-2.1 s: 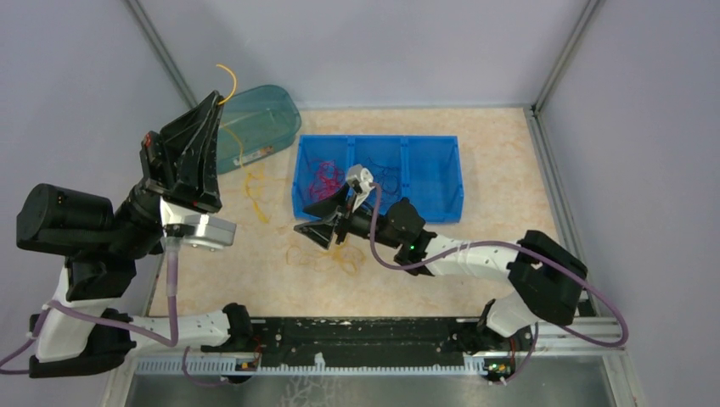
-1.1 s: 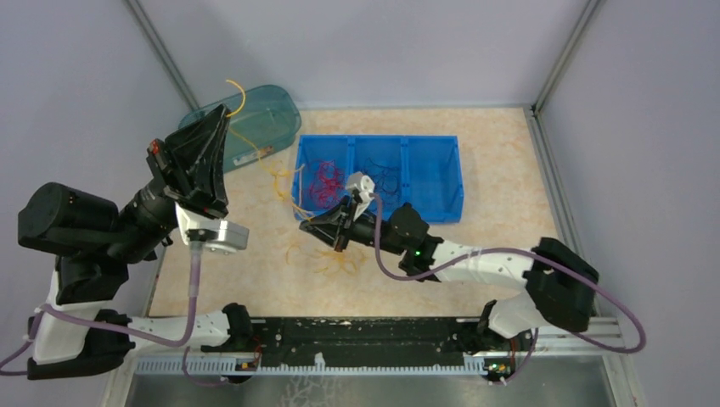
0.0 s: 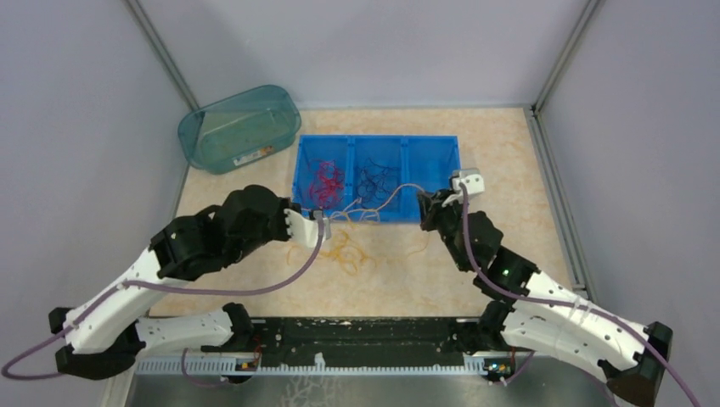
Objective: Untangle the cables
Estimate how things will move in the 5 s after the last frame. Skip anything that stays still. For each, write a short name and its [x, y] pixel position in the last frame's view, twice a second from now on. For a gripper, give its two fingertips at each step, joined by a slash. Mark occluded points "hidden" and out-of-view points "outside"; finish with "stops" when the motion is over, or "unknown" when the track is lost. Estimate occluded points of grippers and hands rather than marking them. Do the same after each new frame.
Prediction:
yellow cable: [377, 211] [397, 167] [447, 176] [489, 193] [466, 173] [442, 152] [425, 139] [415, 134] [406, 129] [396, 129] [383, 135]
yellow cable: [343, 253] [354, 249] [362, 247] [366, 248] [377, 251] [388, 254] [394, 255] [394, 255] [394, 255] [391, 254] [382, 251]
yellow cable: [341, 220] [324, 161] hidden hidden hidden hidden [291, 249] stops
robot's left gripper: [280, 199]/[280, 199] [255, 144]/[255, 144] [183, 155]/[183, 155] [202, 174]/[202, 174] [238, 198]/[238, 198] [288, 209]/[296, 230] [297, 178]/[306, 213] [376, 158]/[376, 197] [405, 155]/[403, 186] [409, 177]/[409, 177] [392, 135]/[392, 135]
robot's right gripper: [419, 190]/[420, 190] [493, 179]/[493, 180] [523, 175]/[523, 175] [506, 133]/[506, 133] [512, 40]/[512, 40] [454, 6]/[454, 6] [423, 5]/[423, 5] [369, 23]/[369, 23] [372, 33]/[372, 33] [367, 53]/[367, 53] [372, 156]/[390, 134]

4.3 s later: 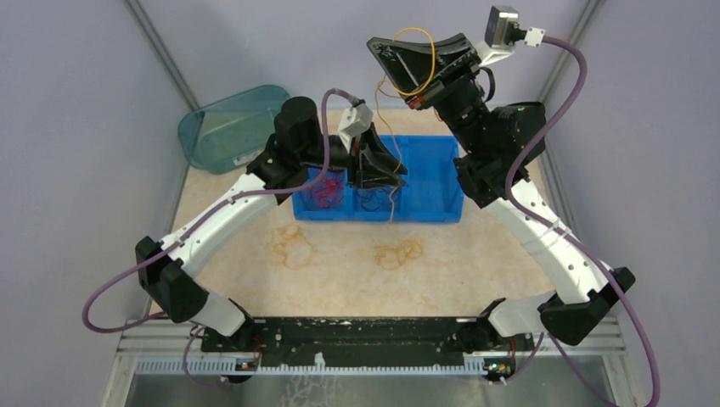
yellow cable: [401, 126] [388, 133] [376, 140] [367, 133] [364, 106] [358, 92] [371, 99] [400, 118] [429, 138] [439, 141] [428, 166]
yellow cable: [394, 255] [386, 252] [377, 249] [374, 247] [380, 246] [383, 252] [384, 256] stops
robot's left gripper: [407, 172]/[405, 182] [399, 155]/[399, 155] [388, 122]/[388, 122] [391, 107]/[391, 107] [391, 70]/[391, 70] [380, 23]/[380, 23] [401, 39]/[401, 39] [436, 61]/[436, 61] [456, 83]/[456, 83] [459, 85]/[459, 85] [443, 126]/[443, 126]
robot's right gripper: [369, 40]/[369, 40] [370, 113]/[380, 97] [370, 190]/[388, 171] [364, 204]/[370, 199] [373, 241]/[376, 239] [368, 264]/[374, 260] [368, 256]/[375, 250] [409, 232]/[423, 225] [428, 223]/[446, 222] [442, 217]/[460, 219] [456, 213]/[474, 217]

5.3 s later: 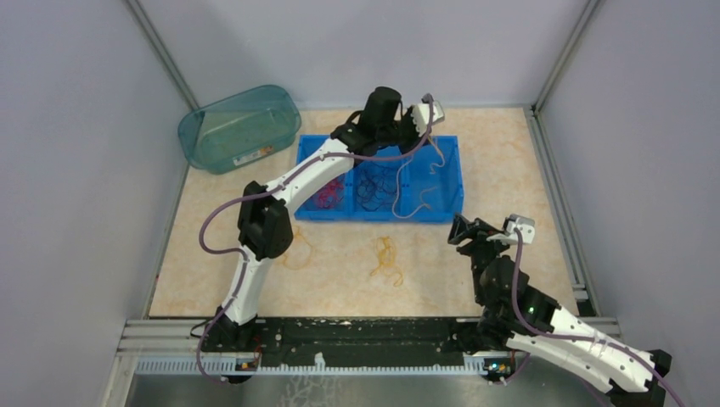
yellow cable: [421, 180] [419, 181] [421, 182] [425, 183] [429, 184] [431, 186] [445, 187] [449, 179] [437, 173] [430, 183] [431, 188]
robot's left gripper: [430, 141]/[431, 143] [431, 116]/[441, 147] [435, 154]/[432, 188] [431, 153]/[416, 189] [429, 167]/[408, 199] [435, 167]/[415, 199] [429, 169]/[409, 202] [407, 163]/[391, 197] [301, 109]/[317, 142] [287, 122]/[304, 153] [272, 125]/[290, 155]
robot's right gripper: [457, 212]/[476, 217] [453, 215]/[473, 220] [443, 213]/[463, 217] [439, 197]/[462, 199] [414, 191]/[436, 184] [416, 186]/[433, 179] [438, 163]/[438, 163] [458, 131]/[458, 131] [421, 114]/[421, 114] [424, 167]/[428, 166] [429, 162]/[444, 162]

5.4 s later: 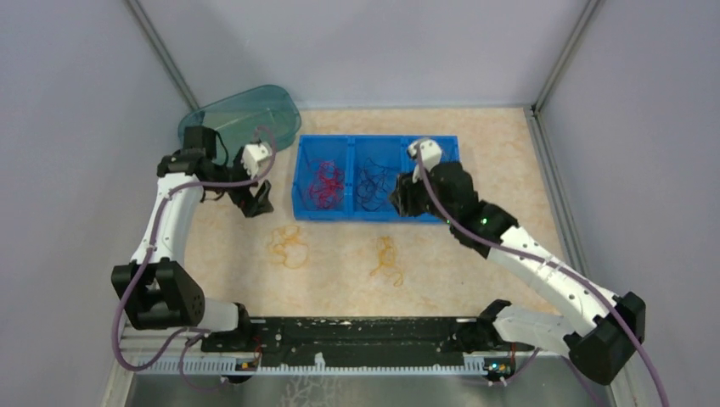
yellow cable: [387, 261] [387, 261] [387, 261] [387, 261] [387, 261] [382, 256] [340, 266] [332, 263] [331, 255] [327, 239] [316, 210]
robot's left gripper: [259, 185]/[273, 208] [267, 202]/[278, 229] [273, 202]/[283, 231] [308, 226]/[312, 259] [307, 215]/[314, 249] [306, 214]/[312, 249] [309, 214]/[313, 250] [312, 219]/[314, 252] [314, 235]/[315, 240] [307, 190]/[307, 190] [293, 169]/[293, 169]
robot's right gripper: [389, 195]/[402, 189] [377, 265]/[388, 259] [372, 258]/[377, 256] [357, 235]/[360, 234] [370, 266]/[383, 264] [371, 257]/[372, 257] [341, 254]/[341, 253] [327, 257]/[327, 256] [327, 251]/[327, 250] [340, 256]/[340, 256] [336, 258]/[342, 248]

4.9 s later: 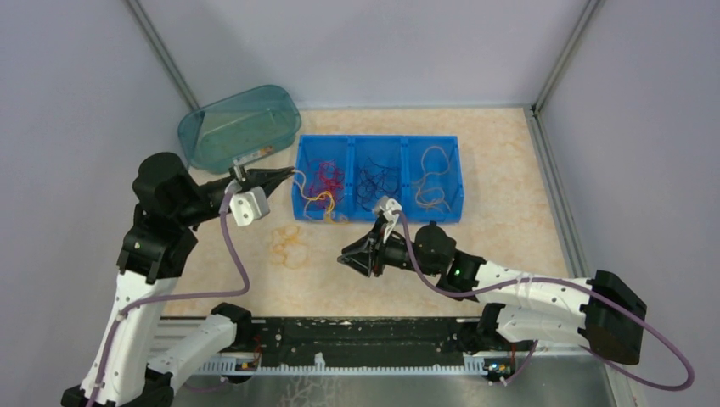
yellow cable: [319, 207] [306, 218] [305, 214] [307, 215] [304, 215] [303, 212] [307, 208] [335, 202] [396, 182] [423, 185] [423, 191]
robot's left gripper: [295, 170]/[295, 170] [287, 161]/[287, 161] [282, 155]/[282, 155] [282, 151]/[282, 151] [281, 151]/[281, 151] [281, 152]/[281, 152] [282, 155]/[282, 155] [291, 162]/[292, 164] [289, 152]/[304, 195] [278, 167]/[296, 201] [257, 176]/[275, 204]
robot's right gripper: [337, 257]/[341, 251] [327, 250]/[339, 226] [297, 253]/[300, 228] [296, 248]/[298, 234] [292, 245]/[294, 232] [311, 237]/[319, 214] [293, 241]/[295, 229] [328, 193]/[328, 192] [391, 137]/[391, 137] [424, 151]/[432, 151] [419, 151]/[434, 150]

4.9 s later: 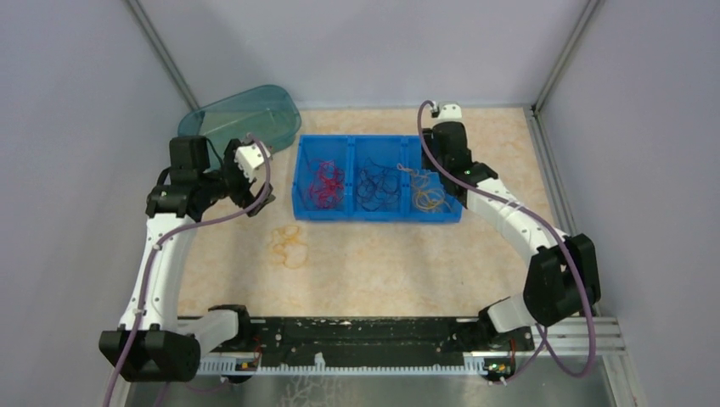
yellow cable: [288, 246] [288, 246] [288, 246] [288, 246] [288, 246] [288, 246] [288, 246] [289, 247] [300, 234] [308, 221] [310, 219]
robot's left gripper: [255, 169]/[275, 197] [258, 184]/[275, 212] [260, 191]/[277, 217] [262, 194]/[279, 220] [264, 207]/[280, 229] [269, 234]/[278, 247] [268, 229]/[276, 240] [275, 232]/[276, 233] [281, 210]/[281, 210] [292, 204]/[292, 204] [296, 211]/[296, 211]
robot's right gripper: [427, 153]/[440, 152] [400, 163]/[413, 160] [399, 169]/[407, 167] [410, 164]/[410, 164] [424, 166]/[445, 165] [388, 175]/[405, 169] [372, 212]/[386, 205] [370, 215]/[381, 209] [344, 215]/[363, 203] [323, 231]/[335, 208] [298, 242]/[301, 217]

